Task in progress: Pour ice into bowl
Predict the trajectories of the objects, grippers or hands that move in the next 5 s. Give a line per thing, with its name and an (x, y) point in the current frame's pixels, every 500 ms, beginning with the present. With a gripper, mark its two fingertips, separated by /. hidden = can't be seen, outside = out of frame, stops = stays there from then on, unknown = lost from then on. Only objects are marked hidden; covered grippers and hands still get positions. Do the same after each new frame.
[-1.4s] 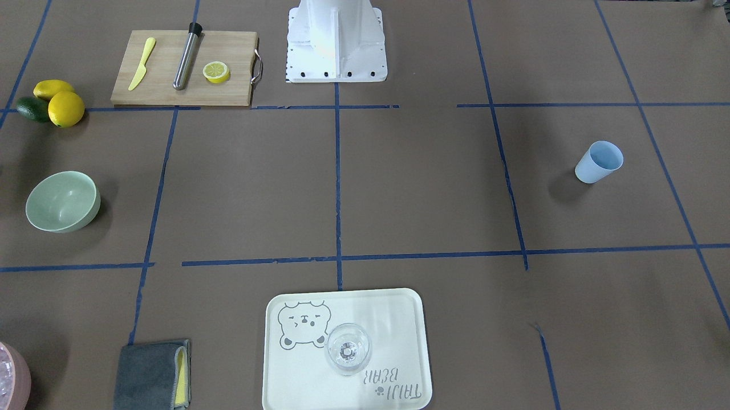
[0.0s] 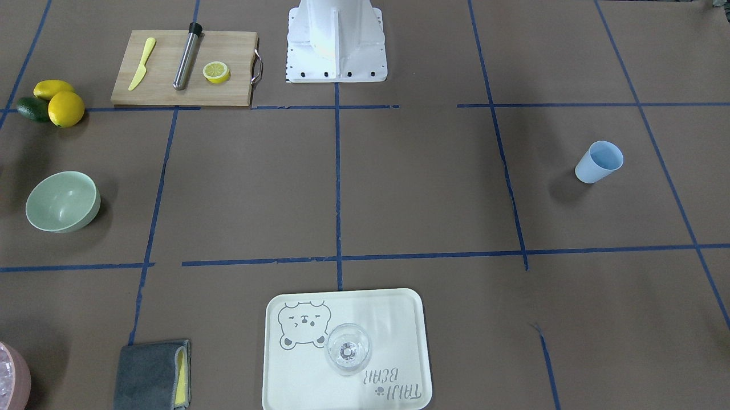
pale green bowl: (63, 202) (63, 202) (63, 202) (63, 202) (65, 201) (67, 201) (92, 198) (190, 186) (288, 174) (338, 176) (384, 179)
robot's right gripper: outside outside outside (19, 174)/outside (51, 206)/(10, 214) (60, 211)/(29, 216) (54, 212)/(51, 212) (102, 199)/(100, 200) (259, 180)/(257, 180) (358, 174)/(355, 174) (376, 177)/(373, 177)

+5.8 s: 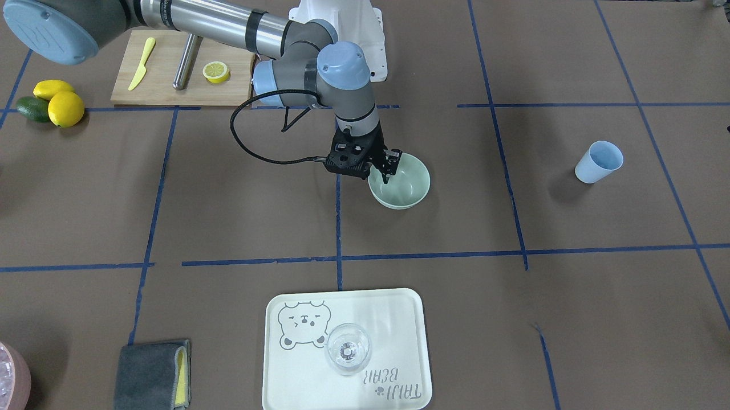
robot's left gripper: outside (709, 166)/(665, 156) (681, 139)/(639, 135) (685, 113)/(644, 107) (642, 128)/(604, 128) (617, 128)/(583, 131) (615, 135)/(581, 137) (618, 147)/(583, 149) (610, 152)/(575, 155) (614, 157)/(578, 161) (623, 164)/(588, 170)
robot's right gripper: (384, 179)/(366, 176) (370, 169)/(333, 165) (316, 188)/(278, 184) (304, 192)/(266, 189) (301, 191)/(263, 187) (293, 190)/(255, 186) (289, 190)/(251, 186) (289, 188)/(251, 185) (288, 182)/(250, 180) stops

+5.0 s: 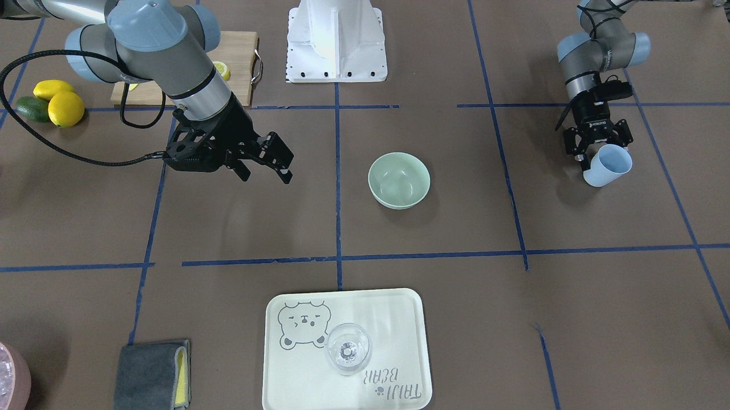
light blue cup: (608, 165) (604, 167) (601, 169) (581, 169) (537, 168) (495, 167) (473, 169) (451, 172) (433, 169) (432, 159) (454, 148)
clear ice cubes: hidden hidden hidden hidden hidden (497, 169) hidden hidden hidden (396, 187) (396, 187)
robot's left gripper: (623, 165)/(588, 170) (622, 169)/(590, 175) (620, 173)/(595, 177) (586, 182)/(556, 182) (535, 181)/(502, 181) (509, 174)/(479, 177) (462, 175)/(445, 181) (449, 177)/(449, 182) (430, 170)/(442, 175) (419, 162)/(435, 166) (423, 150)/(430, 158)
robot's right gripper: (288, 180)/(250, 178) (288, 180)/(250, 178) (288, 179)/(250, 177) (285, 179)/(247, 177) (259, 181)/(221, 178) (253, 179)/(216, 176) (254, 175)/(216, 172) (253, 173)/(215, 171) (243, 178)/(207, 174) (239, 182)/(202, 176) (239, 182)/(203, 177)

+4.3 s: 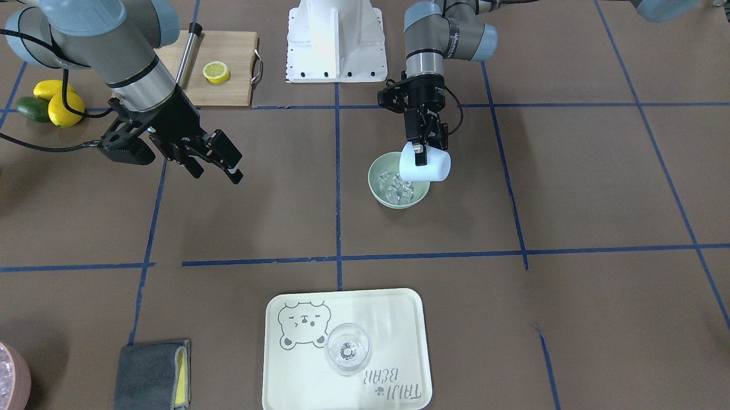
light blue cup: (424, 163) (447, 152) (469, 141) (495, 133) (548, 141) (587, 149) (604, 156) (606, 159) (601, 160) (595, 162) (593, 163)
robot's left gripper: (421, 164)/(436, 169) (418, 154)/(431, 160) (449, 144)/(436, 153) (506, 142)/(473, 141) (566, 150)/(535, 147) (599, 160)/(570, 158) (616, 166)/(588, 165) (617, 167)/(590, 166) (609, 169)/(582, 168) (602, 171)/(575, 170) (601, 172)/(574, 171)
robot's right gripper: (239, 181)/(203, 176) (239, 182)/(203, 177) (238, 182)/(202, 177) (237, 182)/(200, 178) (240, 179)/(203, 176) (246, 173)/(209, 172) (249, 170)/(211, 169) stops

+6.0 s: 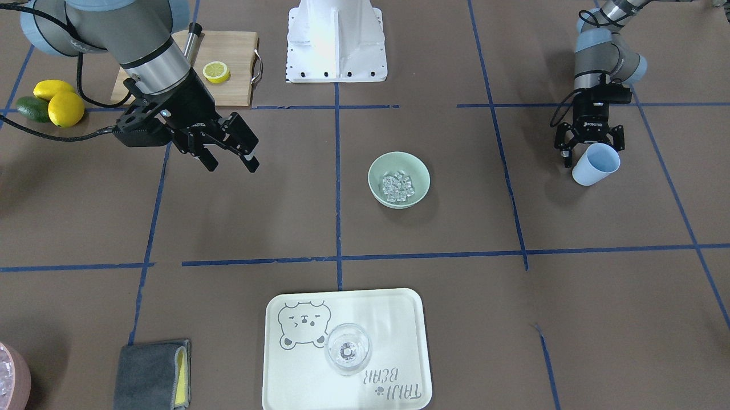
pale green bowl: (399, 180) (399, 180) (399, 180) (399, 180) (399, 180) (399, 180) (399, 180) (399, 180) (375, 175) (345, 169) (282, 166)
clear ice cubes: (397, 187) (397, 187) (397, 187) (397, 187) (397, 187) (397, 187) (397, 187) (397, 187) (375, 182) (348, 176) (288, 173)
robot's left gripper: (606, 170)/(569, 168) (607, 161)/(570, 156) (603, 141)/(568, 132) (631, 126)/(595, 116) (670, 144)/(630, 135) (728, 181)/(680, 171) outside/(713, 184) outside/(715, 184) outside/(715, 183) outside/(713, 179) outside/(703, 172)
robot's right gripper: (255, 170)/(217, 169) (254, 170)/(216, 169) (254, 170)/(216, 169) (280, 158)/(242, 159) (328, 144)/(290, 147) (369, 157)/(331, 157) (395, 173)/(361, 170) (387, 180)/(359, 176) (372, 178)/(370, 178) (346, 172)/(343, 171) (247, 168)/(245, 168)

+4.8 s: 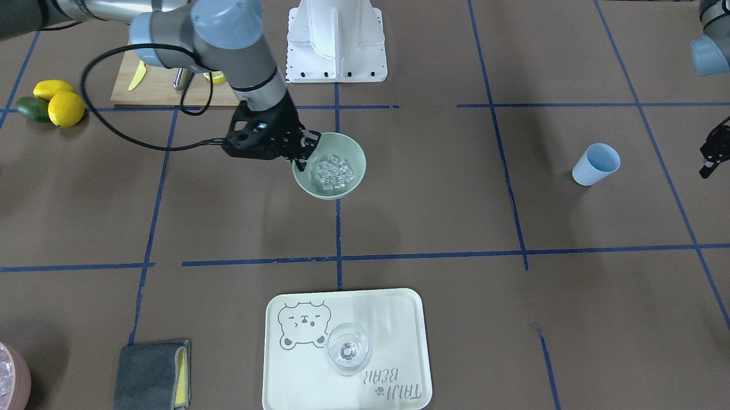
pale green bowl: (330, 166) (233, 166) (136, 166) (114, 170) (93, 174) (94, 177) stops
clear ice cubes: (334, 173) (241, 173) (149, 172) (127, 175) (107, 179) (107, 181) stops
robot's left gripper: outside/(706, 176) outside/(716, 168) outside outside outside outside outside outside outside outside outside
robot's right gripper: (301, 168)/(298, 168) (200, 171)/(197, 171) (115, 173)/(112, 173) (75, 182)/(72, 183) (73, 182)/(71, 182) (74, 184)/(72, 185) (80, 184)/(66, 186) (57, 177)/(22, 182) outside outside outside

